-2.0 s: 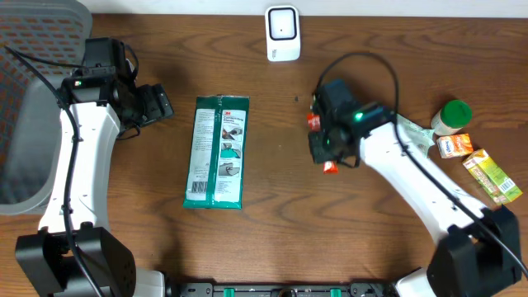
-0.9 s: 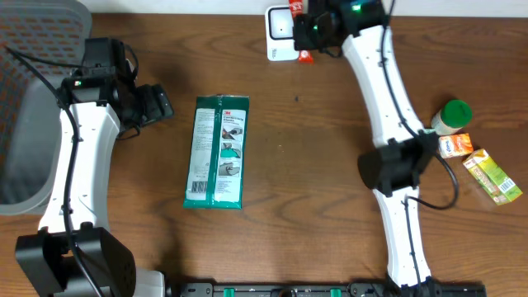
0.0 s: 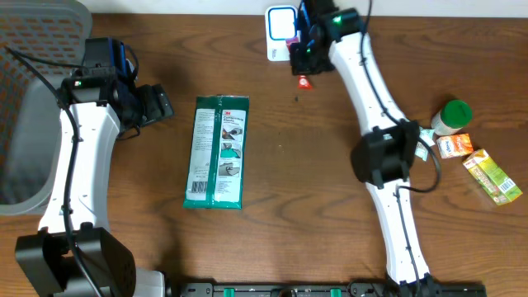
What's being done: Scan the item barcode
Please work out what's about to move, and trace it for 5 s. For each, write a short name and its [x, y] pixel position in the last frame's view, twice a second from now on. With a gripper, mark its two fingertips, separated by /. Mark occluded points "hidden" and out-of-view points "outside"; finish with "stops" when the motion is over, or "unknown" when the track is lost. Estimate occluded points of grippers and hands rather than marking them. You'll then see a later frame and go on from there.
red stick sachet: [298, 61] [366, 71] [427, 139] [422, 173] stops
green 3M gloves packet: [217, 152] [217, 152] [217, 152] [217, 152] [217, 152] [218, 152] [231, 150] [243, 148] [248, 147] stops
right gripper: [294, 61]/[301, 59] [361, 69]/[370, 66] [418, 132]/[428, 131] [391, 133]/[438, 139] [304, 141]/[336, 141] [223, 149]/[242, 143] [233, 151]/[251, 146] [243, 153]/[261, 149] [247, 151]/[263, 148] [249, 147]/[262, 145] [251, 145]/[262, 143]

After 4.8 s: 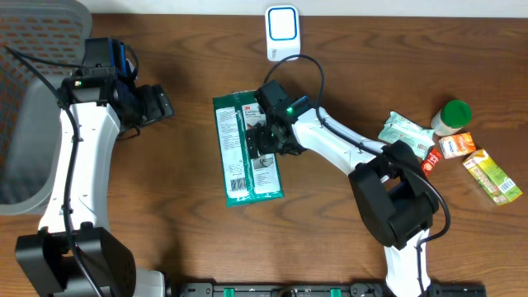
green 3M gloves packet: [248, 147] [248, 147] [248, 147] [248, 147] [248, 147] [248, 147] [248, 147] [249, 148] [248, 146] [262, 125] [263, 72]
left gripper: [116, 120]/[167, 107] [116, 120]/[167, 107] [137, 127]/[178, 116] [165, 134]/[191, 127] [189, 141]/[203, 137] [201, 146]/[212, 142] [213, 150]/[220, 148] [223, 153]/[227, 152] [223, 153]/[227, 152] [155, 148]/[193, 139] [111, 139]/[163, 125]
right gripper: [249, 145]/[262, 144] [254, 144]/[262, 142] [257, 146]/[264, 143] [260, 148]/[266, 145] [262, 151]/[267, 146] [259, 152]/[267, 146] [257, 154]/[266, 147] [252, 160]/[265, 151] [242, 163]/[250, 157] [257, 144]/[264, 144] [266, 102]/[272, 101]

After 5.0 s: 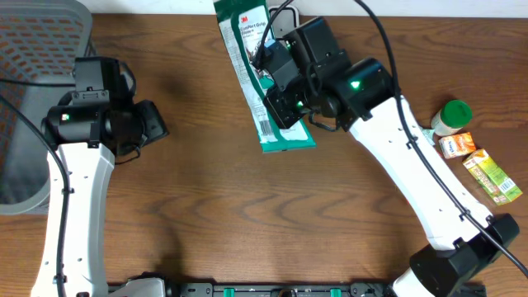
green 3M gloves packet: [263, 72] [233, 40] [248, 22] [240, 12] [239, 17] [247, 14] [255, 9] hidden [334, 80] [361, 121] [392, 138]
right gripper: [266, 102]/[272, 101] [266, 80]/[271, 77] [278, 41]/[283, 38] [263, 15]/[268, 11] [258, 15]/[263, 11] [264, 12]/[269, 9] [272, 10]/[277, 7] [286, 27]/[291, 24] [332, 103]/[338, 101] [351, 139]/[357, 138] [378, 154]/[385, 154]

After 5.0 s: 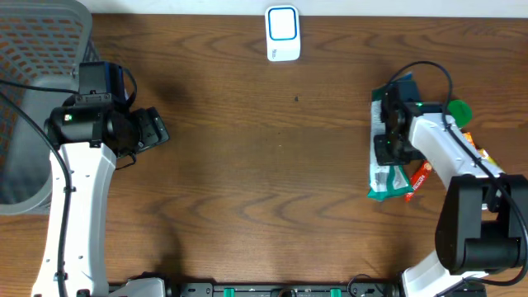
green 3M gloves packet: [392, 138] [382, 141] [376, 144] stops
right gripper: [378, 154]/[385, 154] [376, 141]/[409, 143] [374, 132]/[423, 135] [372, 130]/[422, 133] [372, 130]/[422, 133] [376, 127]/[427, 131] [386, 125]/[441, 134] [415, 130]/[470, 138] [434, 139]/[502, 139] [407, 161]/[469, 153] [385, 160]/[440, 156]

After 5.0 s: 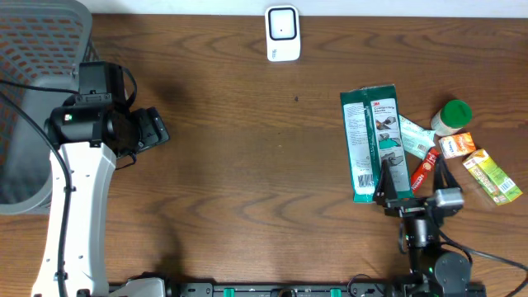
left gripper: [112, 143]/[164, 130] [112, 143]/[164, 130] [112, 143]/[164, 130] [112, 143]/[164, 130] [112, 143]/[164, 130] [112, 143]/[164, 130] [112, 143]/[164, 130] [83, 162]/[136, 145] [77, 188]/[129, 173] [84, 207]/[133, 194] [100, 194]/[144, 184]
right gripper: [385, 160]/[440, 156] [370, 170]/[419, 167] [374, 169]/[424, 165] [376, 170]/[426, 165] stops

